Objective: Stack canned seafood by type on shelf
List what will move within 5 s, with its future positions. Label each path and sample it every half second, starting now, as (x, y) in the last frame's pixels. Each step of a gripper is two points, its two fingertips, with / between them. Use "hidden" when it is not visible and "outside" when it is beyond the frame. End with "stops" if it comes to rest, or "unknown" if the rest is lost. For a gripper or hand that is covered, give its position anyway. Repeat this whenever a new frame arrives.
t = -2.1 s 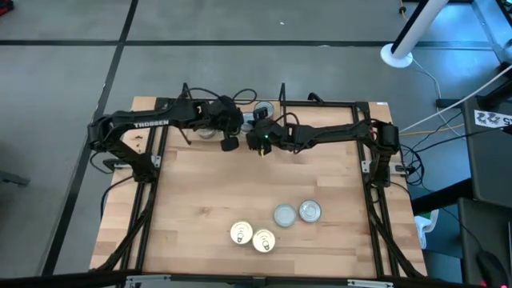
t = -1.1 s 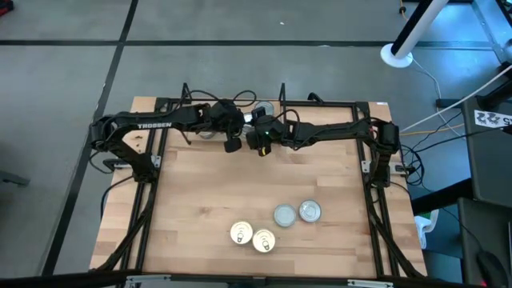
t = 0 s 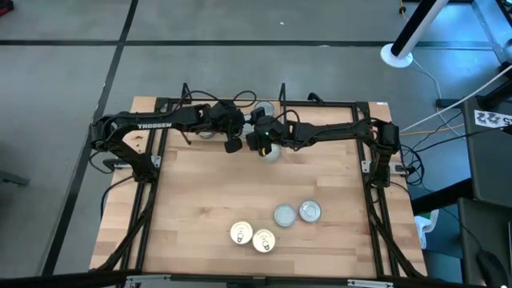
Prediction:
robot's left gripper: (243, 128)/(243, 128) (246, 141)/(246, 141) (263, 159)/(263, 159) (267, 164)/(267, 165) (265, 162)/(264, 169) (264, 162)/(262, 166) (264, 164)/(264, 164) (267, 166)/(267, 166) (273, 164)/(273, 164) (275, 167)/(275, 167) (275, 169)/(275, 169)
robot's right gripper: (249, 135)/(246, 122) (260, 153)/(255, 142) (294, 173)/(291, 159) (290, 177)/(290, 162) (283, 179)/(284, 165) (283, 180)/(284, 166) (283, 181)/(284, 166) (284, 178)/(282, 164) (284, 177)/(281, 165) (280, 173)/(279, 161) (277, 172)/(277, 166)

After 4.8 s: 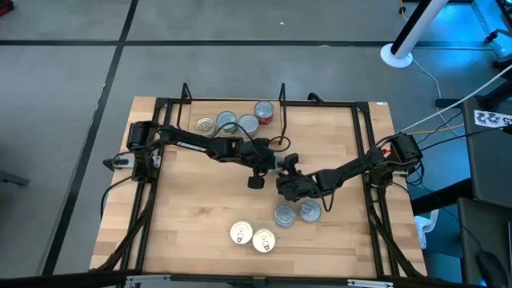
silver can: (274, 162) (266, 160) (258, 155) (252, 136) (249, 124) (249, 124) (249, 123) (251, 120) stops
robot's left gripper: (275, 168)/(275, 168) (273, 169)/(273, 170) (257, 150)/(257, 154) (249, 131)/(249, 132) (243, 127)/(243, 127) (242, 129)/(242, 130) (243, 129)/(243, 129) (243, 129)/(243, 129) (252, 133)/(253, 133) stops
robot's right gripper: (279, 173)/(278, 163) (274, 172)/(273, 166) (262, 157)/(262, 151) (253, 137)/(253, 131) (253, 128)/(252, 121) stops

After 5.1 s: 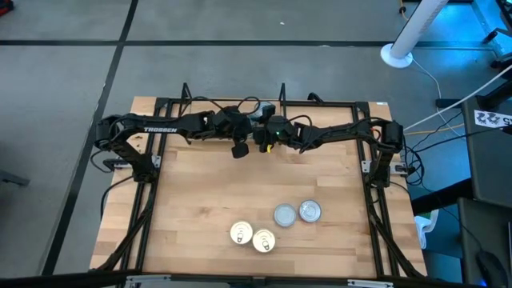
robot's left gripper: (252, 132)/(252, 132) (252, 132)/(252, 132) (252, 132)/(252, 132) (252, 132)/(252, 132) (252, 132)/(252, 132) (252, 132)/(252, 133) (248, 146)/(248, 146) (247, 183)/(247, 183) (269, 194)/(269, 194) (278, 209)/(278, 209) (276, 205)/(277, 210)
robot's right gripper: (252, 127)/(253, 119) (251, 128)/(252, 121) (252, 128)/(252, 120) (253, 130)/(254, 119) (250, 132)/(250, 121) (251, 130)/(251, 119) (254, 146)/(254, 135) (270, 184)/(268, 175) (292, 201)/(291, 191) (302, 209)/(301, 197) (302, 209)/(300, 197)

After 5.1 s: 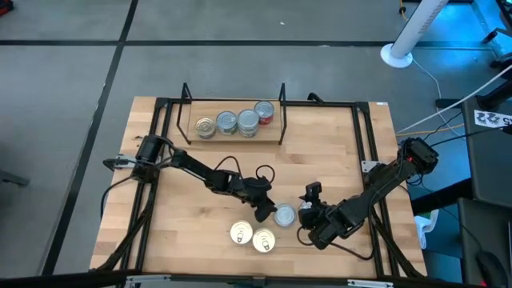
silver can: (285, 215) (285, 216) (286, 217) (284, 208) (282, 198) (290, 195) (289, 196) (285, 195) (272, 184) (250, 155) (247, 108)
robot's left gripper: (275, 205)/(277, 210) (277, 210)/(279, 215) (274, 209)/(277, 214) (275, 209)/(276, 210) (273, 206)/(273, 206) (274, 206)/(274, 206) (274, 207)/(274, 207) (273, 207)/(273, 207) (258, 187)/(258, 187) (240, 147)/(240, 147) (240, 120)/(240, 120)
robot's right gripper: (302, 209)/(300, 197) (301, 209)/(300, 197) (301, 210)/(299, 198) (301, 210)/(300, 199) (301, 210)/(300, 198) (298, 204)/(296, 192) (297, 198)/(295, 186) (295, 197)/(294, 188) (282, 190)/(282, 184) (258, 156)/(260, 152) (255, 110)/(258, 109)

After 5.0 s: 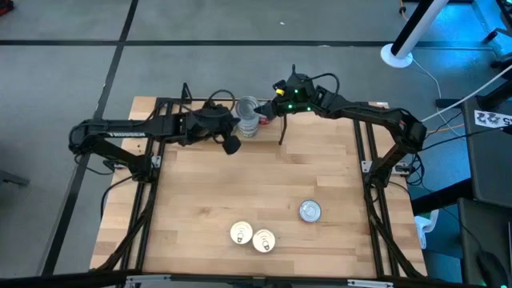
robot's left gripper: (240, 120)/(240, 120) (245, 110)/(245, 110) (249, 111)/(249, 111) (251, 108)/(251, 108) (249, 109)/(249, 109) stops
robot's right gripper: (255, 110)/(258, 109) (254, 111)/(257, 111) (254, 112)/(257, 112) (257, 116)/(260, 115) (259, 114)/(263, 114) (259, 114)/(263, 115) (258, 115)/(263, 116) (258, 118)/(263, 119) (257, 116)/(262, 118) stops

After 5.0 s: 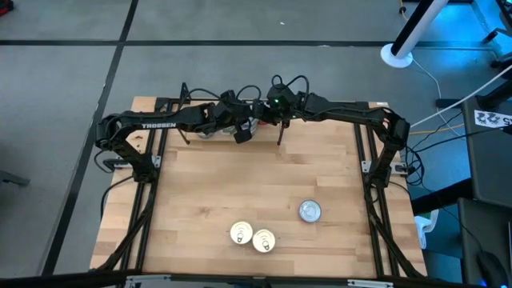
robot's left gripper: (250, 112)/(250, 112) (250, 112)/(250, 112) (243, 109)/(243, 109) (238, 139)/(238, 139) (247, 171)/(247, 171) (253, 193)/(252, 198) (240, 209)/(240, 216) (238, 220)/(238, 226) (238, 220)/(238, 226) (238, 222)/(238, 222) (241, 217)/(241, 217)
robot's right gripper: (253, 117)/(258, 119) (252, 116)/(260, 120) (249, 119)/(257, 120) (262, 121)/(269, 117) (293, 171)/(297, 158) (304, 206)/(305, 190) (285, 214)/(286, 201) (284, 207)/(285, 195) (283, 206)/(285, 194) (282, 207)/(283, 194) (278, 208)/(281, 196)

